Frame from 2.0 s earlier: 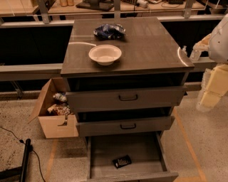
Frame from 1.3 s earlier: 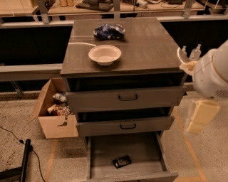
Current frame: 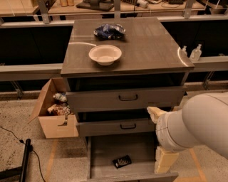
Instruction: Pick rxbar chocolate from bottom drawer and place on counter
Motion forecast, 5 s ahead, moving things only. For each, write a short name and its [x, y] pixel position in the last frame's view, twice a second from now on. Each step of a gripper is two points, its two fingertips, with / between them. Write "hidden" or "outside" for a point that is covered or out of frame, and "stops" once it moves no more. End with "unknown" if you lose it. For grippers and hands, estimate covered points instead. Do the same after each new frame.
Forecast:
robot gripper: [148, 108]/[157, 173] [147, 113]/[152, 171] [146, 119]/[150, 170] [145, 125]/[149, 172] [144, 131]/[147, 175] [142, 135]/[144, 176] [138, 138]/[138, 176] [135, 141]/[136, 176] [133, 141]/[134, 175] [134, 140]/[134, 173] [134, 138]/[133, 170]

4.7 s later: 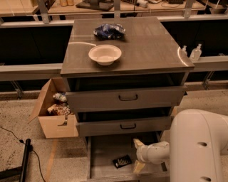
robot gripper: [134, 139]/[134, 173] [134, 137]/[133, 169] [132, 137]/[131, 168] [129, 139]/[128, 169] [124, 142]/[125, 172] [123, 139]/[124, 168] [123, 137]/[125, 166] [123, 138]/[126, 166] [123, 140]/[127, 169] [122, 142]/[127, 170] [121, 144]/[127, 170]

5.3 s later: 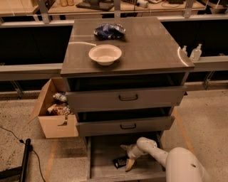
black rxbar chocolate bar: [122, 162] [122, 162] [121, 160] [122, 157] [124, 156] [128, 156] [132, 154] [136, 151] [139, 148] [142, 145] [148, 143]
robot gripper: [121, 146]/[126, 171] [121, 152]/[125, 169] [121, 154]/[123, 164] [121, 152]/[123, 161] [123, 151]/[125, 160] [127, 153]/[128, 157] [131, 152]/[132, 154] [135, 149]/[136, 152] [139, 145]/[139, 148] [142, 142]/[143, 145] [149, 139]/[149, 142]

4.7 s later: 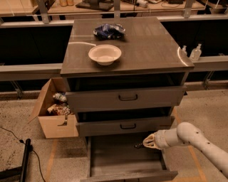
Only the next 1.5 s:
black rxbar chocolate bar: [143, 145] [150, 141] [157, 135] [155, 159]
robot gripper: [143, 142]/[144, 145] [151, 136]/[151, 139] [157, 128]/[157, 131] [160, 117]/[161, 120]

